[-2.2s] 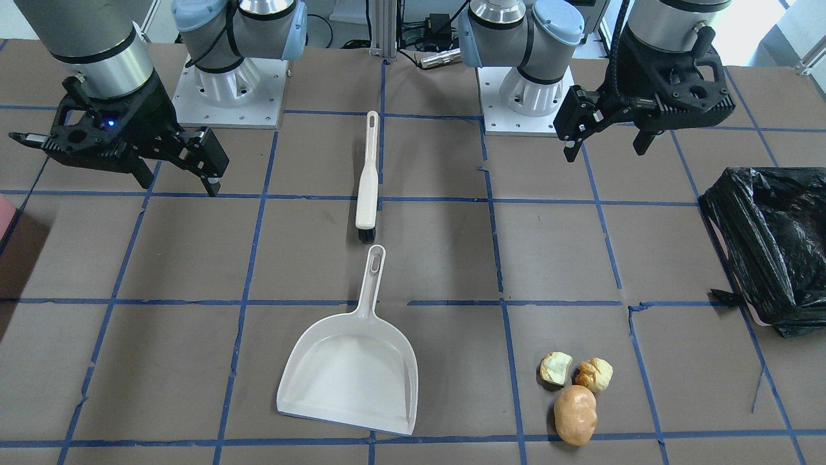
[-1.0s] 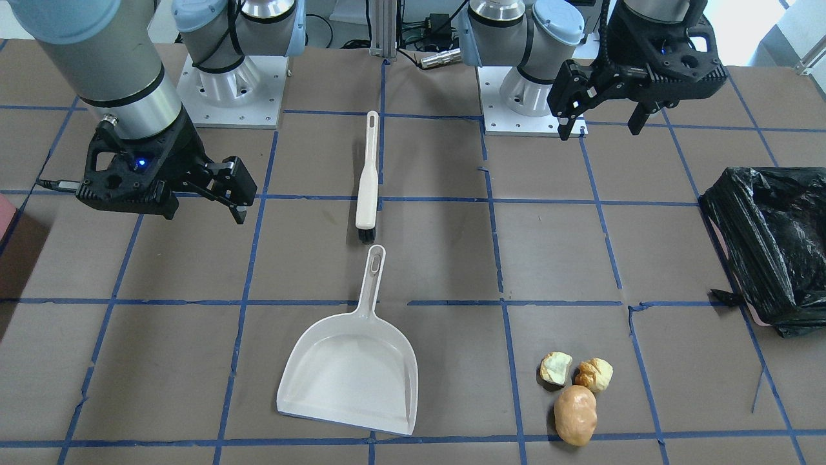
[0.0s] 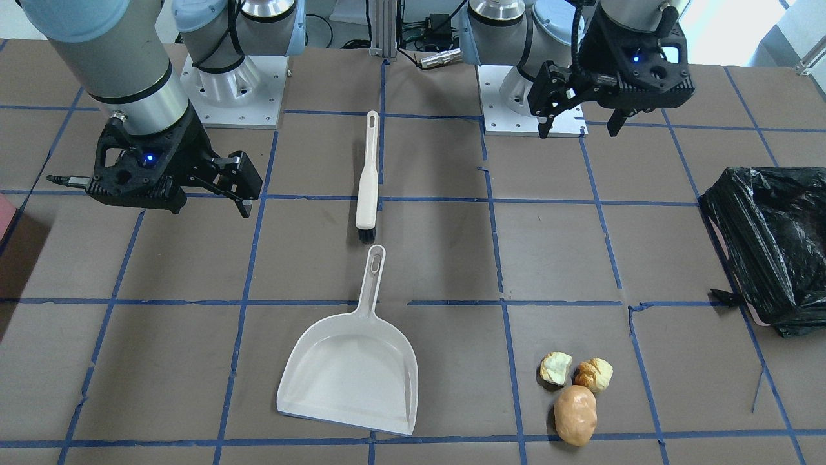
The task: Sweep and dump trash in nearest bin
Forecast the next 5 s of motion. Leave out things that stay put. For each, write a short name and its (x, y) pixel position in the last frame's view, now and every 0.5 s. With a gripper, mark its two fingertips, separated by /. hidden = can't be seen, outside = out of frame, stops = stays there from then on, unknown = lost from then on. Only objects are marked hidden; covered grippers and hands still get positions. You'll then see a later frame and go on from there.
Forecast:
white plastic dustpan: (351, 358) (351, 358) (351, 358) (351, 358) (350, 358) (344, 359) (338, 360) (355, 365) (409, 374) (500, 361) (591, 347)
robot's left gripper: (605, 134)/(542, 135) (539, 180)/(480, 175) (468, 225)/(416, 214) (417, 250)/(368, 241) (390, 263)/(344, 252) (381, 267)/(348, 257) (375, 267)/(358, 262) (387, 271)/(370, 265) (455, 275)/(436, 268) (565, 273)/(545, 265) (658, 261)/(639, 250)
robot's right gripper: (246, 214)/(182, 209) (244, 215)/(180, 211) (213, 222)/(150, 218) (176, 225)/(113, 223) (174, 224)/(112, 222) (174, 224)/(112, 222) (174, 224)/(112, 222) (186, 218)/(124, 218) (255, 196)/(197, 199) (318, 187)/(265, 187) (358, 178)/(310, 178)

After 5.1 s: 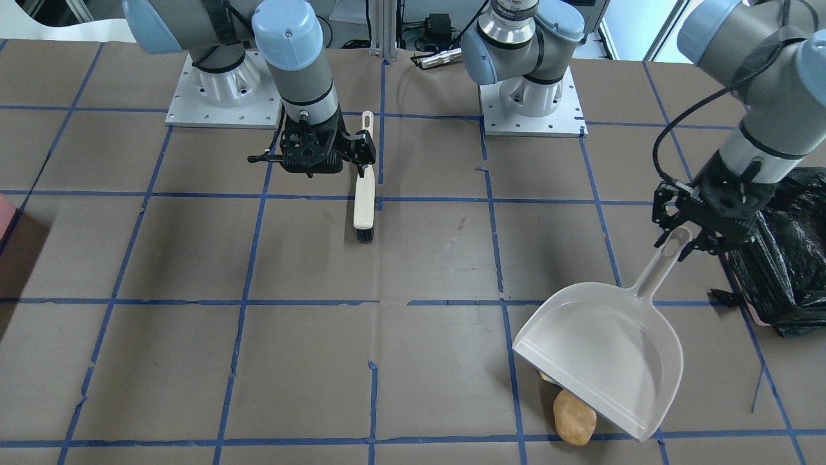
white plastic dustpan: (607, 345) (643, 329) (675, 315) (662, 325) (653, 332) (646, 339) (642, 346) (640, 347) (638, 347) stops
robot's left gripper: (672, 258)/(653, 247) (743, 238)/(725, 226) (760, 251)/(744, 237) (751, 271)/(737, 256) (744, 284)/(731, 269) (738, 292)/(726, 277) (730, 300)/(718, 285) (726, 300)/(714, 285) (724, 298)/(712, 283) stops
robot's right gripper: (360, 176)/(313, 176) (376, 158)/(333, 157) (380, 153)/(338, 150) (377, 143)/(336, 138) (384, 149)/(344, 144) (389, 150)/(349, 145) (390, 146)/(352, 142) (389, 147)/(352, 144) (389, 148)/(351, 146) (385, 151)/(351, 148) (374, 154)/(362, 154)

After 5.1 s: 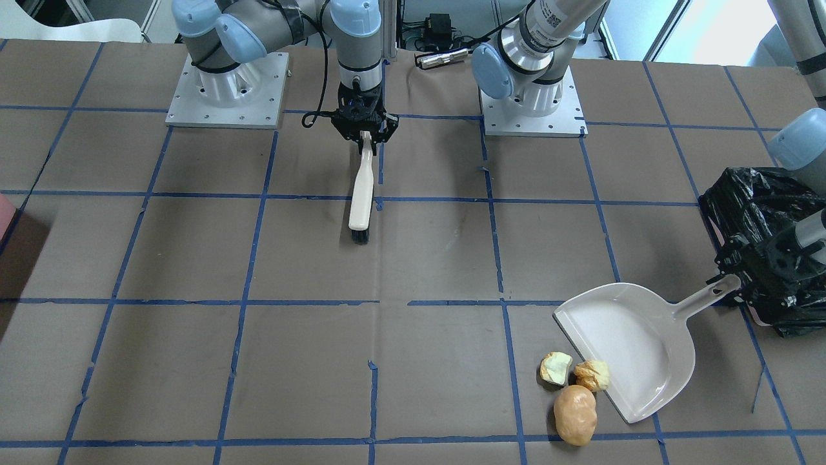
white hand brush with black bristles: (363, 185) (364, 195) (394, 254) (426, 319) (458, 352) (490, 369) (526, 369) (525, 378) (522, 387) (535, 381) (549, 376)
robot's right gripper: (373, 155)/(362, 154) (375, 164)/(363, 163) (383, 194)/(370, 194) (426, 263)/(412, 263) (459, 291)/(445, 292) (486, 307)/(472, 308) (517, 312)/(503, 313) (521, 314)/(507, 316) (511, 327)/(498, 329) (517, 334)/(503, 336) (531, 323)/(518, 326)

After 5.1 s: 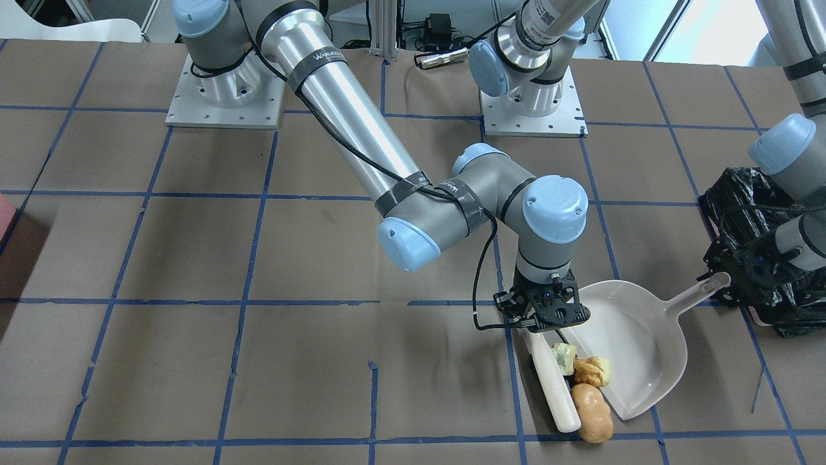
white hand brush with black bristles: (551, 375) (571, 355) (591, 336) (611, 317) (579, 335) (546, 355) (480, 345) (446, 330) (432, 315) (418, 301) (403, 285)
white plastic dustpan: (626, 342) (625, 342) (624, 342) (623, 342) (624, 345) (624, 348) (630, 351) (640, 357) (651, 364) (661, 370) (716, 370)
brown potato: (591, 413) (608, 405) (624, 396) (641, 388) (643, 391) (645, 394) (653, 399) (666, 407) (681, 416) (695, 426) (763, 424)
pale green food chunk: (563, 358) (582, 345) (601, 332) (620, 319) (620, 322) (618, 326) (624, 330) (632, 337) (641, 345) (650, 352) (701, 351)
golden bread piece: (592, 371) hidden hidden hidden hidden (631, 362) (638, 364) (649, 371) (660, 380) (672, 388) (733, 387)
robot's left gripper: (709, 294)/(698, 279) (708, 294)/(697, 279) (708, 294)/(697, 280) (707, 295)/(696, 280) (699, 296)/(688, 281) (700, 297)/(689, 283) (710, 299)/(697, 285) (715, 304)/(702, 290) (720, 311)/(706, 297) (731, 310)/(716, 297) (768, 304)/(750, 291)
robot's right gripper: (534, 320)/(521, 322) (567, 289)/(554, 292) (594, 256)/(582, 259) (589, 264)/(576, 268) (578, 270)/(565, 274) (542, 290)/(528, 293) (477, 289)/(462, 290) (444, 263)/(429, 263) (435, 256)/(421, 255) (425, 245)/(411, 244) (409, 230)/(396, 229)

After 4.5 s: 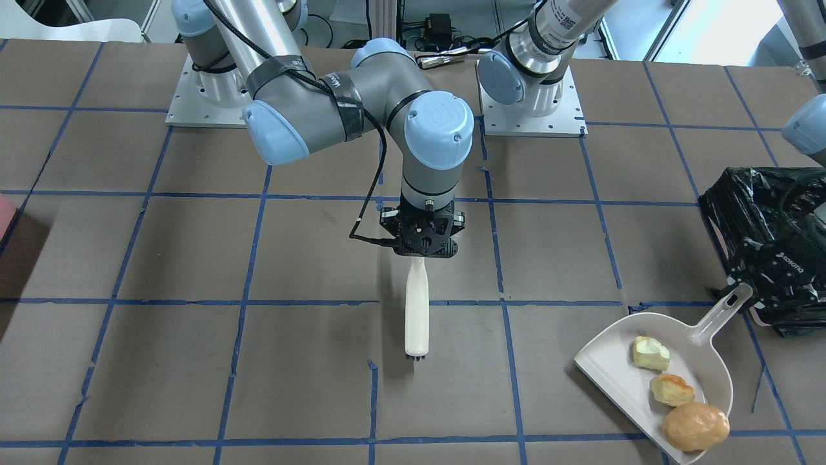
white hand brush with black bristles: (417, 300) (402, 284) (390, 267) (386, 237) (383, 208) (383, 201) (382, 195) stops
white plastic dustpan: (662, 371) (720, 370) (785, 358) (811, 297) (821, 235) (813, 203) (805, 171) (803, 159) stops
brown potato: (696, 426) (768, 424) hidden hidden hidden hidden hidden hidden hidden hidden hidden
pale green food chunk: (650, 353) (705, 351) (765, 340) (798, 286) (817, 229) (801, 198) (785, 168) (783, 155) (787, 152) stops
golden bread piece: (672, 389) (737, 386) (803, 373) hidden hidden hidden (812, 172) (814, 170) (818, 167) (821, 164) (820, 176)
robot's left gripper: (733, 310)/(718, 297) (771, 303)/(753, 290) outside/(807, 266) outside outside outside (819, 92)/(804, 88) outside/(814, 83) outside outside outside
robot's right gripper: (423, 243)/(410, 242) (409, 230)/(396, 229) (403, 219)/(390, 217) (399, 192)/(387, 189) (397, 166)/(385, 164) (394, 156)/(382, 155) (388, 153)/(376, 153) stops

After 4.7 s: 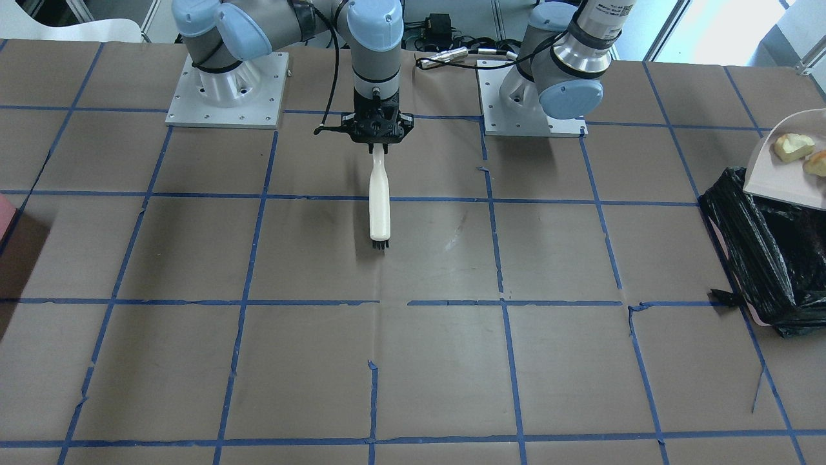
white hand brush with black bristles: (379, 190) (378, 198) (376, 207) (373, 211) (368, 211) (364, 207) stops
white plastic dustpan: (805, 156) (807, 156) (808, 156) (811, 155) (814, 152) (815, 150) (819, 147) (821, 147) (822, 149) (816, 165) (789, 218)
pale green food chunk: (794, 147) (790, 158) (786, 168) hidden hidden hidden hidden hidden hidden hidden hidden
golden bread piece: (822, 163) (819, 183) (816, 203) hidden hidden hidden hidden hidden hidden hidden hidden
robot's right gripper: (384, 152)/(372, 152) (383, 162)/(370, 162) (380, 168)/(368, 168) (380, 171)/(368, 171) (385, 170)/(363, 170) (396, 171)/(353, 171) (383, 181)/(337, 180) (340, 201)/(291, 194) (273, 215)/(216, 206) (214, 216)/(149, 204) (197, 206)/(131, 195)

